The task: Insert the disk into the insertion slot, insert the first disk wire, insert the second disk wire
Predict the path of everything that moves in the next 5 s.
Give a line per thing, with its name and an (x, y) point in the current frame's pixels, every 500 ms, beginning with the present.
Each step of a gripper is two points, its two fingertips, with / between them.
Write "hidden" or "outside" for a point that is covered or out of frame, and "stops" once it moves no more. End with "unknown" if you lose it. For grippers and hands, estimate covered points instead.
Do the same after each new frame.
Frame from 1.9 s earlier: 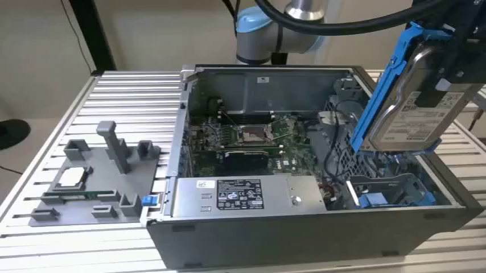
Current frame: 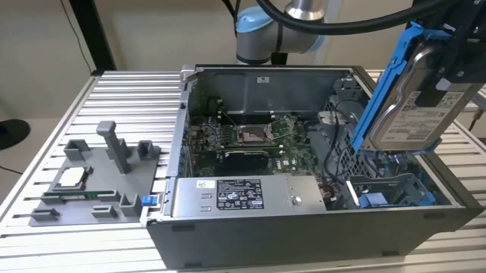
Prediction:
hard disk in blue caddy: (420, 93) (425, 97) (430, 101) (435, 105) (440, 108) (443, 110) (443, 113) (441, 117) (438, 122) (435, 127) (431, 133)
gripper: (416, 97)/(416, 97) (420, 100)/(420, 100) (425, 105)/(425, 105) (432, 109)/(432, 109) (436, 111)/(436, 111) (439, 113)/(439, 113) (439, 116)/(439, 116) (437, 119)/(437, 119) (433, 125)/(433, 125) (429, 130)/(429, 130) (426, 135)/(426, 135)

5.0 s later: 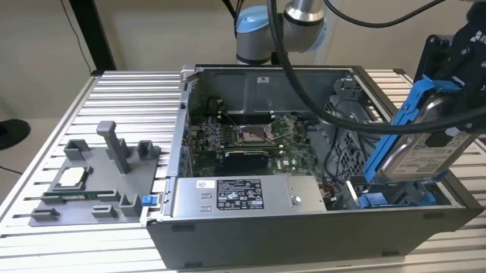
hard disk in blue caddy: (431, 133) (427, 138) (423, 143) (419, 146) (417, 149) (415, 151) (414, 153) (411, 158) (409, 162) (406, 167) (398, 177)
gripper: (426, 135)/(426, 135) (422, 140)/(422, 140) (417, 144)/(417, 144) (413, 148)/(413, 148) (409, 148)/(409, 148) (407, 149)/(407, 149) (407, 151)/(407, 151) (404, 155)/(404, 155) (401, 159)/(401, 159) (400, 161)/(400, 161) (389, 134)/(424, 180)

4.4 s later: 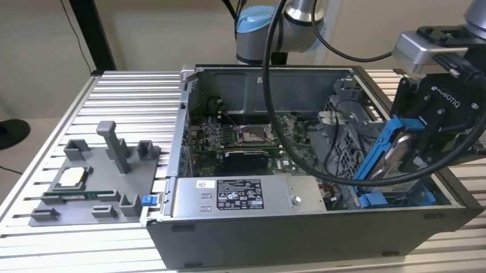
hard disk in blue caddy: (408, 165) (400, 175) (392, 185) (383, 195) (375, 205) (372, 209) stops
gripper: (400, 161)/(400, 161) (389, 134)/(424, 180) (389, 134)/(424, 180) (389, 133)/(424, 179) (391, 130)/(427, 176) (396, 122)/(433, 168) (396, 119)/(434, 164) (390, 116)/(426, 159) (387, 117)/(424, 158) (385, 120)/(425, 160) (385, 121)/(425, 161)

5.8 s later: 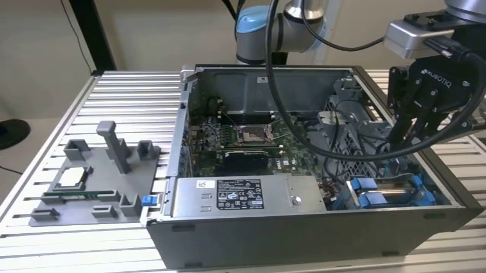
gripper: (385, 121)/(425, 161) (384, 121)/(424, 161) (384, 121)/(424, 161) (398, 145)/(398, 145) (398, 145)/(398, 145) (398, 145)/(398, 145) (398, 145)/(398, 145) (401, 148)/(401, 148) (405, 151)/(405, 151) (410, 155)/(410, 155) (415, 159)/(415, 159)

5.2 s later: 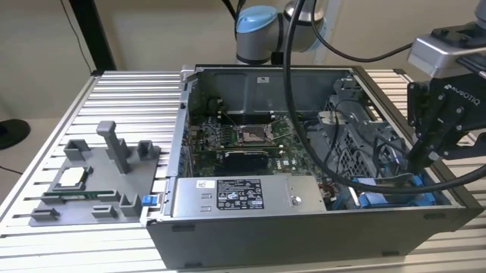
gripper: (417, 162)/(417, 162) (422, 168)/(422, 168) (426, 172)/(426, 172) (427, 175)/(427, 175) (424, 176)/(424, 176) (421, 177)/(421, 177) (418, 175)/(418, 175) (414, 169)/(414, 169) stops

